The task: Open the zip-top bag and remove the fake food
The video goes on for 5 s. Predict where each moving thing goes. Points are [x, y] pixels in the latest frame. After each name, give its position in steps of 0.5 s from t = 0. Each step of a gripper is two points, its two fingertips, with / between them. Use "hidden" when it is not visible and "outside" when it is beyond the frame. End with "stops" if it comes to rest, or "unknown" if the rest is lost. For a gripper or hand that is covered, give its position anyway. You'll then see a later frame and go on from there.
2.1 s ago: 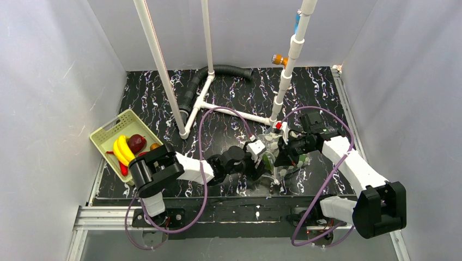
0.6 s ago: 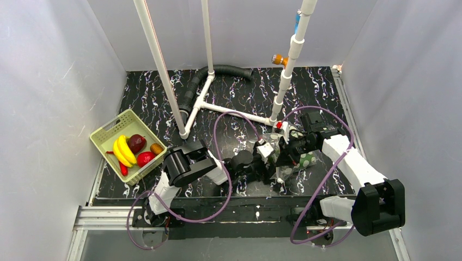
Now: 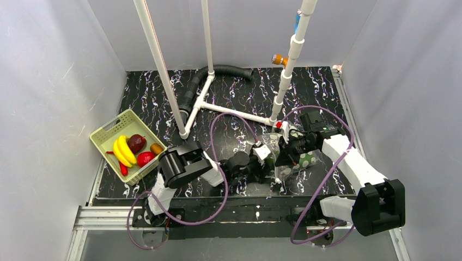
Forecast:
green-yellow toy mango: [271, 162] [267, 162] [262, 166] [256, 165] [227, 161] hidden hidden hidden hidden hidden [139, 149]
dark red toy apple: [136, 143] [136, 143] [136, 143] [136, 143] [136, 143] [136, 143] hidden hidden hidden [128, 137] [128, 137]
robot's left gripper: [267, 156]/[274, 166] [261, 158]/[268, 168] [253, 164]/[260, 174] [248, 163]/[256, 173] [214, 162]/[226, 168] [165, 156]/[179, 155] [143, 153]/[156, 147] [137, 154]/[150, 146] [134, 154]/[154, 142] [146, 144]/[167, 136] [177, 154]/[192, 150]

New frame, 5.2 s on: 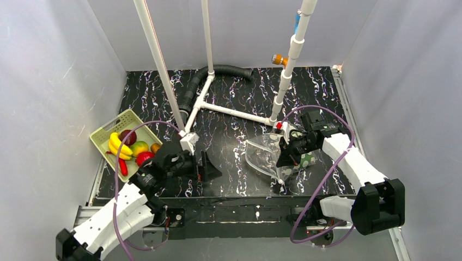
clear polka-dot zip-top bag: [278, 157] [278, 157] [277, 158] [276, 162] [277, 160] [276, 161] [273, 165] [270, 168] [268, 168] [266, 168] [264, 168]
striped toy watermelon: hidden hidden hidden hidden [286, 149] [281, 151] [273, 153] [265, 154] [262, 153] [259, 153] [257, 155]
green leafy toy vegetable: [304, 159] [304, 159] [299, 162] [293, 166] [292, 166] [288, 166] [282, 168] [276, 170] [274, 170] stops
robot's left gripper: [208, 171]/[222, 173] [232, 174]/[246, 185] [244, 172]/[257, 186] [249, 165]/[260, 178] [249, 164]/[258, 174] [251, 164]/[260, 175] [247, 160]/[258, 172] [248, 159]/[260, 174] [245, 156]/[259, 172] [247, 153]/[261, 171] [247, 150]/[261, 167]
robot's right gripper: [277, 165]/[277, 165] [277, 166]/[277, 166] [272, 164]/[272, 164] [271, 169]/[271, 166] [286, 148]/[287, 147] [301, 139]/[301, 139] [284, 148]/[284, 148] [271, 158]/[271, 158] [272, 156]/[273, 155] [272, 148]/[273, 148] [265, 159]/[265, 159]

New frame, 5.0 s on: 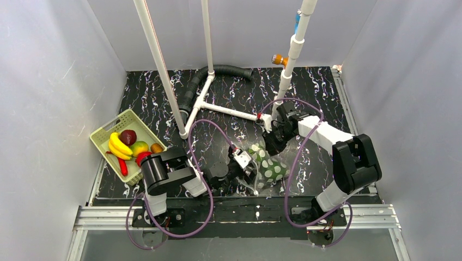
clear polka-dot zip-top bag: [264, 168] [261, 172] [260, 172] [260, 171] [260, 171] [261, 171] [263, 165] [265, 159] stops
striped toy watermelon: [257, 154] [256, 161] [254, 160] [253, 160] [251, 163] [248, 166] [241, 168] [229, 170] [206, 163] [176, 153] [161, 149]
green leafy toy vegetable: [272, 170] [270, 178] [269, 178] [269, 178] [269, 180] [269, 180] [274, 173] [278, 169] stops
robot's left gripper: [247, 150]/[261, 167] [247, 150]/[261, 167] [249, 153]/[256, 163] [245, 154]/[254, 166] [241, 160]/[251, 172] [241, 163]/[251, 175] [233, 163]/[242, 176] [217, 165]/[228, 176] [193, 159]/[207, 166] [156, 152]/[173, 150] [141, 149]/[156, 141]
robot's right gripper: [266, 156]/[266, 156] [262, 164]/[262, 164] [262, 166]/[262, 166] [272, 154]/[274, 151] [265, 169]/[267, 157] [261, 165]/[261, 165] [271, 155]/[271, 155] stops

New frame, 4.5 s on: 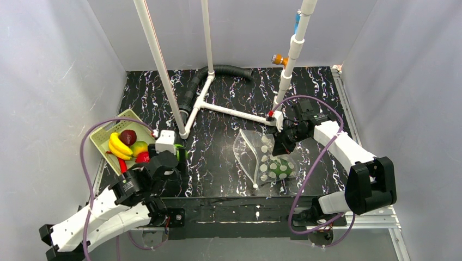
striped toy watermelon: [178, 154] [162, 149] [149, 145] hidden hidden [148, 144] stops
robot's left gripper: [167, 155]/[184, 157] [144, 150]/[160, 143] [137, 147]/[156, 135] [137, 144]/[157, 132] [161, 145]/[178, 138] [203, 166]/[214, 169] [236, 167]/[245, 176] [239, 161]/[246, 170] [235, 159]/[243, 170] [231, 147]/[237, 156] [242, 154]/[245, 163]
robot's right gripper: [273, 154]/[273, 154] [273, 154]/[273, 154] [273, 154]/[273, 154] [273, 154]/[273, 154] [273, 156]/[273, 156] [273, 158]/[273, 158] [270, 158]/[270, 158] [272, 157]/[272, 157] [272, 156]/[272, 156] [273, 157]/[274, 154] [280, 164]/[282, 156]

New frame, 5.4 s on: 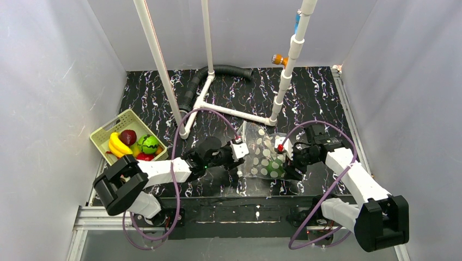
clear polka-dot zip-top bag: [264, 153] [264, 153] [264, 153] [266, 158] [266, 163] [267, 169] [265, 170] [260, 165] stops
green leafy toy vegetable: [274, 167] [272, 166] [272, 166] [273, 169] [270, 172] [267, 175] [260, 175] [248, 171] [238, 167] [233, 164] hidden
robot's left gripper: [242, 151]/[245, 160] [231, 143]/[234, 150] [247, 143]/[249, 151] [255, 154]/[258, 165] [258, 163]/[261, 180] [259, 166]/[262, 187] [264, 165]/[270, 186] [254, 165]/[260, 179] [246, 165]/[253, 178] [235, 161]/[244, 172] [229, 159]/[239, 169]
robot's right gripper: [284, 177]/[285, 165] [281, 172]/[282, 160] [283, 171]/[285, 159] [285, 169]/[285, 165] [279, 167]/[279, 167] [277, 167]/[277, 167] [273, 169]/[273, 169] [275, 166]/[275, 166] [277, 164]/[277, 164] [281, 162]/[281, 162] [281, 162]/[281, 162]

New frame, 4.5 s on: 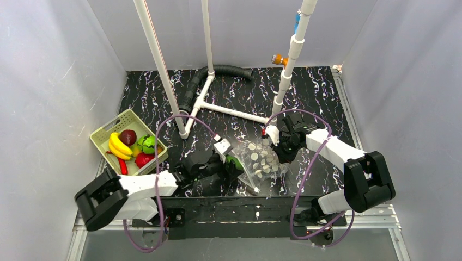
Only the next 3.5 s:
clear polka-dot zip-top bag: [258, 164] [257, 163] [257, 163] [256, 162] [258, 155] [260, 148] [262, 142] [264, 141]
green leafy toy vegetable: [233, 164] hidden hidden hidden hidden hidden [139, 134] [139, 134]
robot's left gripper: [234, 159]/[243, 170] [197, 158]/[212, 161] [138, 153]/[156, 148] [118, 141]/[131, 129] [122, 135]/[139, 121] [117, 127]/[133, 110] [159, 140]/[177, 133] [172, 152]/[190, 151]
robot's right gripper: [281, 162]/[281, 162] [281, 162]/[281, 162] [281, 161]/[281, 161] [281, 161]/[281, 161] [280, 162]/[280, 162] [281, 159]/[281, 159] [283, 156]/[292, 147] [309, 133]/[330, 125]

